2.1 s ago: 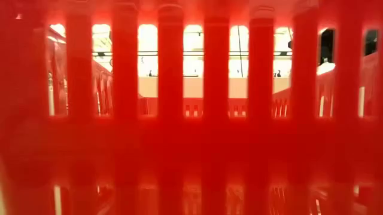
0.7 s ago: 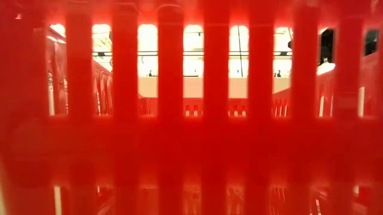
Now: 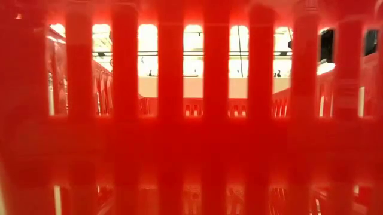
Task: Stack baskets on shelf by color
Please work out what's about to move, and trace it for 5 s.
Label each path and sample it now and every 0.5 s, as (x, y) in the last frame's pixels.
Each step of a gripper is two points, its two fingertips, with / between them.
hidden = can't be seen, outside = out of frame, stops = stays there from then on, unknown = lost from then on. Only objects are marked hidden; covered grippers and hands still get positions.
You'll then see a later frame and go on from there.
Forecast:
left gripper: outside outside (75, 45)/(69, 48) (77, 45)/(71, 48) (76, 48)/(70, 51) (79, 49)/(72, 52) (95, 50)/(87, 53) (116, 54)/(107, 57) (130, 62)/(121, 64) (131, 64)/(122, 67) (129, 54)/(120, 57)
right gripper: (288, 44)/(296, 47) (288, 44)/(296, 47) (282, 51)/(292, 53) (285, 40)/(294, 42) (285, 41)/(294, 43) (278, 48)/(287, 51) (273, 51)/(281, 53) (269, 53)/(276, 55) stops

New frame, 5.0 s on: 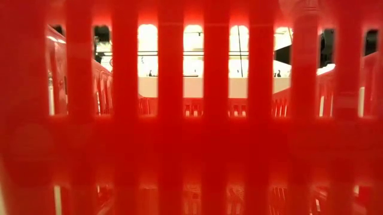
black slotted basket: hidden hidden hidden hidden hidden hidden hidden hidden hidden (304, 88) (268, 62)
left gripper: (129, 54)/(120, 57) (107, 38)/(89, 51) (126, 60)/(111, 64) (128, 63)/(114, 67) (131, 60)/(118, 62) (137, 45)/(123, 47) (143, 30)/(127, 31) (146, 28)/(130, 28) (144, 26)/(128, 27) (142, 27)/(126, 29) (141, 31)/(125, 32)
right gripper: (266, 54)/(274, 56) (268, 58)/(275, 60) (266, 56)/(274, 57) (266, 56)/(274, 57) (273, 62)/(281, 64) (290, 78)/(301, 80) (307, 94)/(321, 96) (312, 106)/(324, 107) (313, 104)/(322, 105) (301, 83)/(307, 84) (257, 55)/(263, 56)

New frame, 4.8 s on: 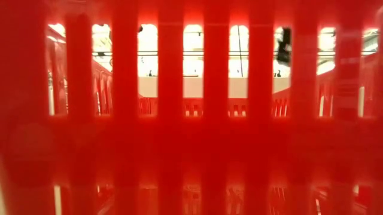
black slotted basket: (293, 59) (231, 65) (229, 73) (229, 76) stops
left gripper: (142, 29)/(126, 31) (140, 33)/(124, 35) (135, 36)/(122, 38) (132, 39)/(121, 41) stops
right gripper: (280, 53)/(286, 54) (223, 59)/(228, 59) (221, 65)/(226, 65) (214, 42)/(226, 41) (213, 42)/(228, 41) (216, 66)/(232, 66) (215, 80)/(234, 82) (208, 79)/(233, 81) (200, 78)/(232, 81) (171, 54)/(181, 54) (215, 39)/(221, 39)

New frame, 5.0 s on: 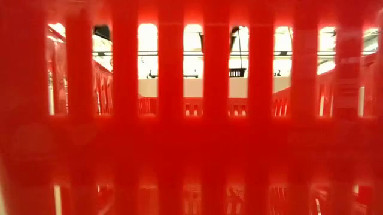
black slotted basket: (217, 44) (223, 58) (228, 69) (229, 73) stops
black slotted basket: hidden hidden hidden hidden hidden hidden hidden (102, 59) (118, 61) (134, 64) (151, 66)
left gripper: (132, 42)/(121, 44) (132, 42)/(121, 44) (132, 42)/(121, 44) (112, 40)/(98, 42) (81, 68)/(68, 70) (80, 84)/(70, 87) (83, 73)/(77, 75) (87, 55)/(83, 57) (110, 58)/(105, 59) (133, 60)/(126, 61) (156, 63)/(148, 63)
right gripper: (215, 39)/(221, 39) (220, 49)/(227, 48) (217, 50)/(227, 49) (182, 40)/(193, 42) (171, 30)/(181, 32) (171, 29)/(181, 30) (171, 25)/(181, 27) (171, 21)/(181, 23) (171, 38)/(182, 39) (171, 55)/(182, 56) (171, 72)/(183, 73)

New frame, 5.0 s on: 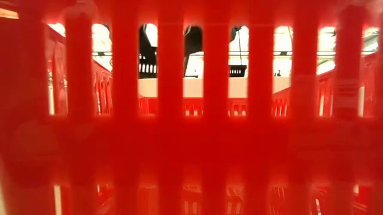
black slotted basket: (151, 66) (187, 39) hidden (229, 56) (229, 62) (230, 68) stops
left gripper: (156, 63)/(148, 63) (171, 60)/(157, 64) (126, 18)/(117, 19) (129, 37)/(119, 38) (137, 39)/(124, 40) (146, 40)/(130, 42) (150, 56)/(133, 57) (171, 41)/(163, 44) (172, 48)/(163, 51) stops
right gripper: (171, 72)/(183, 73) (178, 70)/(186, 72) (212, 12)/(218, 13) (227, 51)/(233, 51) (239, 36)/(247, 37) (250, 21)/(261, 22) (263, 47)/(276, 48) (329, 43)/(341, 51) (344, 51)/(356, 55) (339, 64)/(355, 68) (327, 85)/(348, 88)

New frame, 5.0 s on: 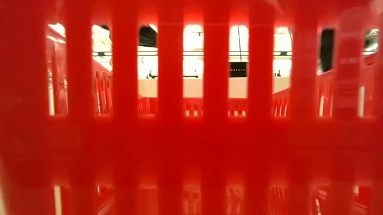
white basket: hidden hidden hidden hidden hidden (192, 42) (190, 53) (189, 64) (188, 69) stops
left gripper: (172, 45)/(163, 48) (172, 47)/(163, 50) (172, 48)/(163, 51) (165, 45)/(156, 48) (149, 40)/(139, 43) (133, 35)/(123, 38) (130, 37)/(121, 40) (130, 39)/(121, 42) (130, 42)/(120, 45) (129, 47)/(119, 50) (128, 52)/(118, 55)
right gripper: (326, 87)/(347, 90) (338, 67)/(351, 70) (326, 37)/(335, 40) (284, 17)/(293, 18) (239, 21)/(248, 21) (194, 25)/(203, 25) (188, 40)/(190, 39) (186, 57)/(181, 55) outside outside outside

